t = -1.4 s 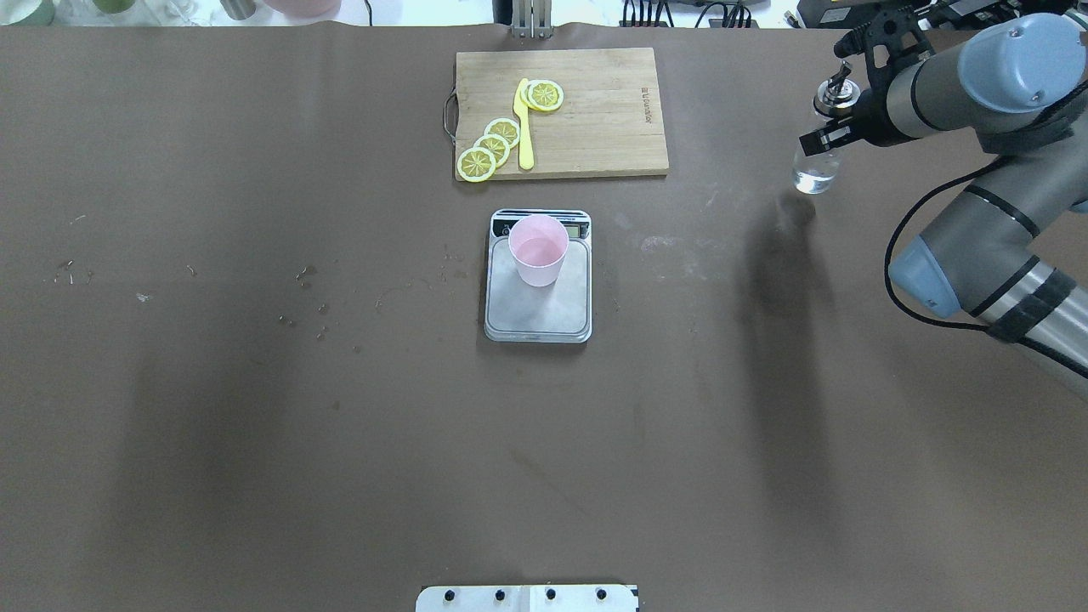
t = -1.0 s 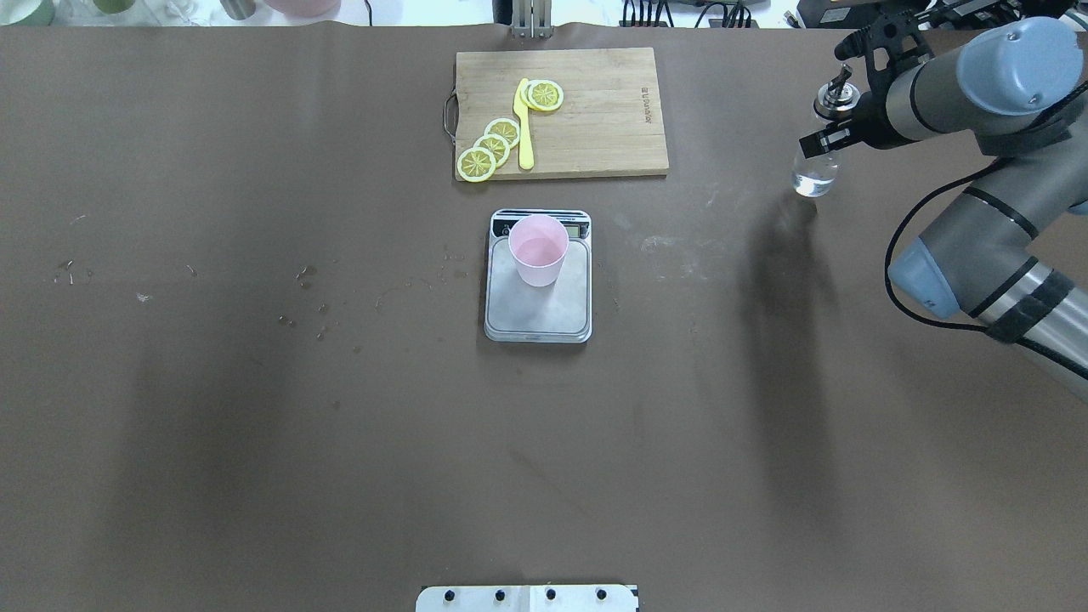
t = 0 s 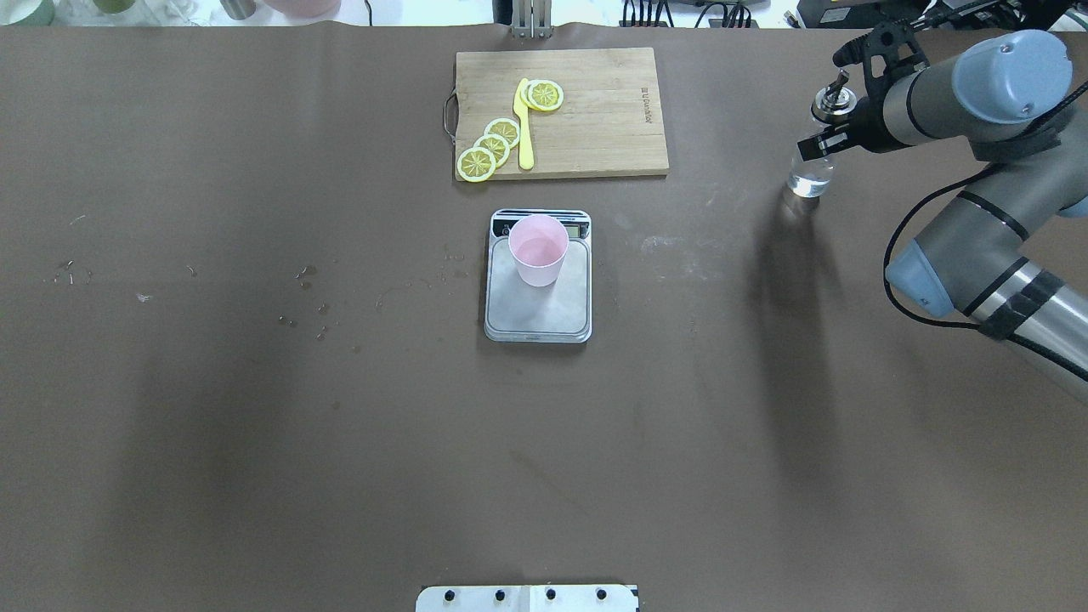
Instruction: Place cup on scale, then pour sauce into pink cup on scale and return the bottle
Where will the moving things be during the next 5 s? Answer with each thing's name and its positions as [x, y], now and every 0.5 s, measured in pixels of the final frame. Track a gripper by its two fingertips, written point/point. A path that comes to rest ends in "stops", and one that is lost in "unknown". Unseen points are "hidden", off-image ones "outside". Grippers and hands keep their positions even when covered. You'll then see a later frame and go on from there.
robot's right gripper: [802, 150]/[840, 134] [802, 150]/[839, 134] [801, 150]/[839, 134] [801, 150]/[838, 134] [799, 151]/[838, 134] [794, 153]/[849, 130] [798, 156]/[852, 133] [814, 167]/[868, 143] [848, 193]/[904, 169] [917, 209]/[974, 191] [1008, 187]/[1066, 178]

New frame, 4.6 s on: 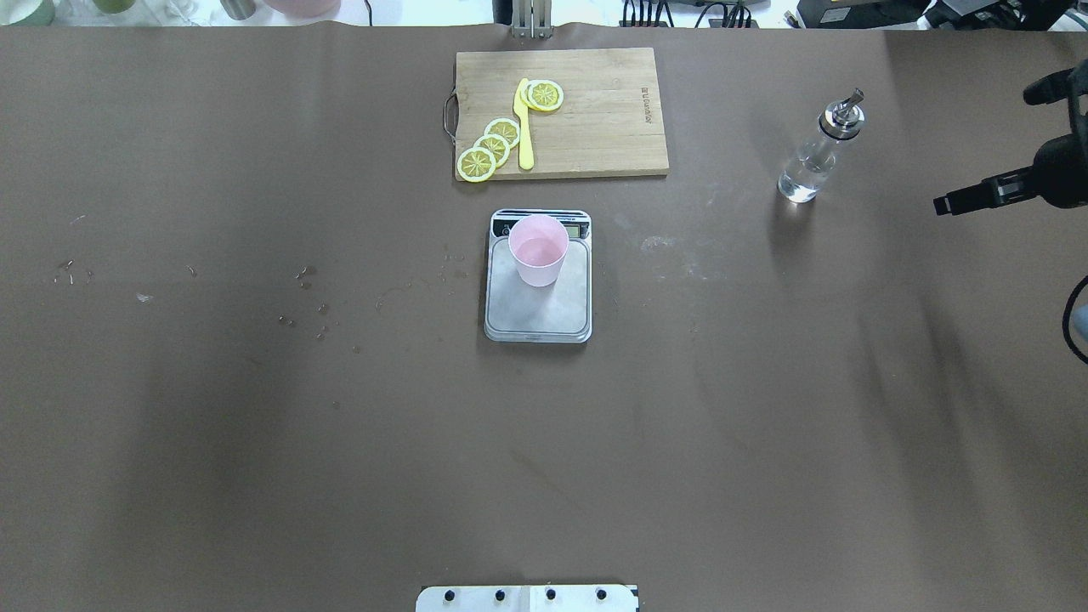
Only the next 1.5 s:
robot's right gripper: [935, 207]/[991, 191] [1027, 177]/[1085, 168] outside outside

